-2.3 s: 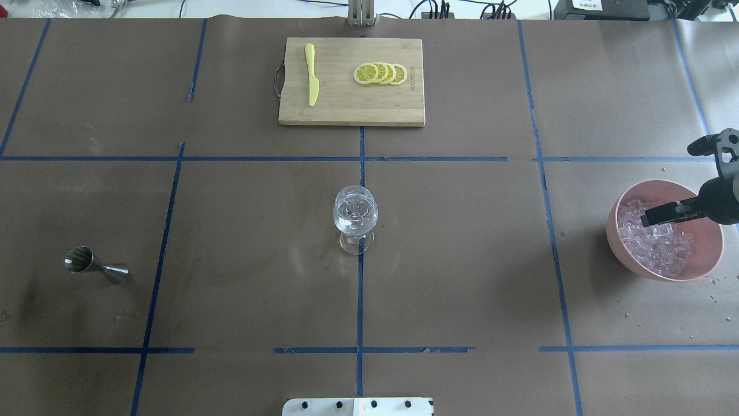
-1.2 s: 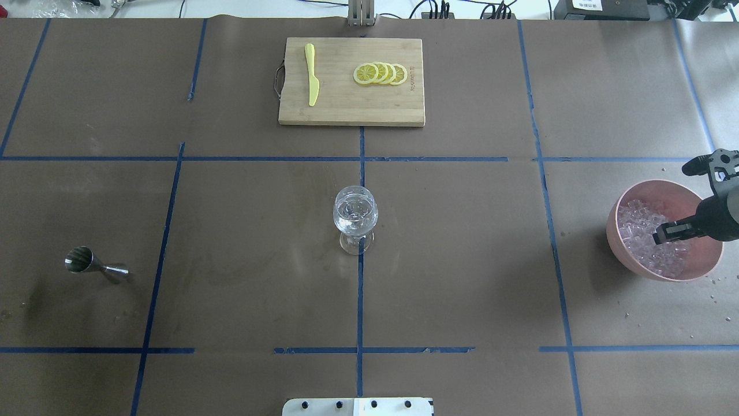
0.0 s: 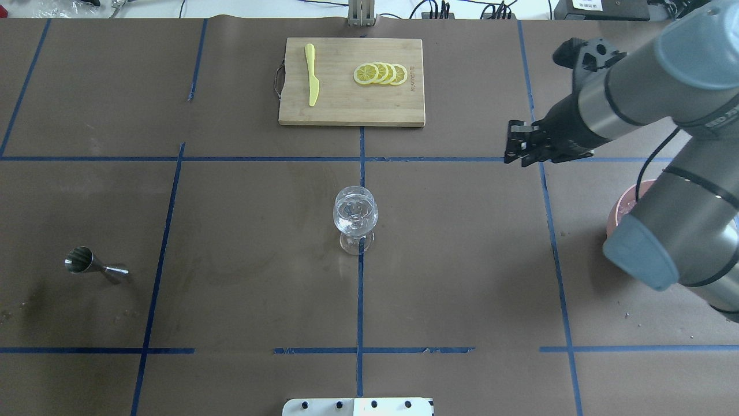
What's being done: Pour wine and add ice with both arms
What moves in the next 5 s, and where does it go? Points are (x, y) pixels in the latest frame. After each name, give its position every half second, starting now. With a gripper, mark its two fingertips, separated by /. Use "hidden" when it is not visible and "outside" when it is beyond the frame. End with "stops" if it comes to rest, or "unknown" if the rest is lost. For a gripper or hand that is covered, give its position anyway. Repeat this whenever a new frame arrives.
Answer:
clear ice cube: (510, 155) (388, 172) (359, 186) (353, 200) (354, 211) stops
robot's right gripper: (501, 162)/(515, 165) (383, 179)/(398, 185) (355, 184)/(370, 190) (345, 196)/(361, 202) (333, 190)/(372, 207) (408, 181)/(455, 203) (565, 146)/(614, 158) (697, 113)/outside outside outside outside

